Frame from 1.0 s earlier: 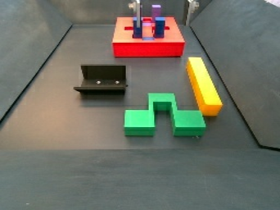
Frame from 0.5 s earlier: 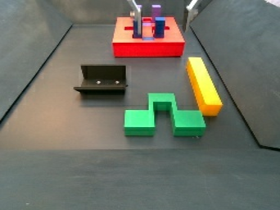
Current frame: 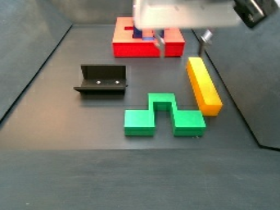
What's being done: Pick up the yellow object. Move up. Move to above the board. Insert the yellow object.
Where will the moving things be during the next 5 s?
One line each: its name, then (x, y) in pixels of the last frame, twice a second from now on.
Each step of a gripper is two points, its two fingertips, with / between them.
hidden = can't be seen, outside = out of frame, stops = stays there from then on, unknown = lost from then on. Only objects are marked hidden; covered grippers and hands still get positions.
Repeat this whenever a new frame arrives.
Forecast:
yellow rectangular bar: (204, 86) (204, 86) (204, 86) (204, 86) (201, 86) (202, 86) (204, 85) (204, 82) (205, 77) hidden hidden
gripper: (162, 56)/(197, 56) (174, 69)/(207, 69) (179, 79)/(210, 78) (181, 82)/(211, 81) (181, 82)/(211, 81) (190, 81)/(204, 81) (192, 81)/(206, 80) (192, 80)/(206, 79) (196, 67)/(211, 67) (210, 19)/(228, 18) outside

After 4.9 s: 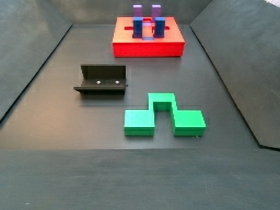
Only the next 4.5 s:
yellow rectangular bar: hidden hidden hidden hidden hidden hidden (149, 6) (148, 13) (148, 21) (147, 26)
gripper: outside outside outside outside outside outside (142, 6)/(152, 5) (143, 12)/(153, 12) (142, 18)/(152, 18) (140, 24)/(150, 24)

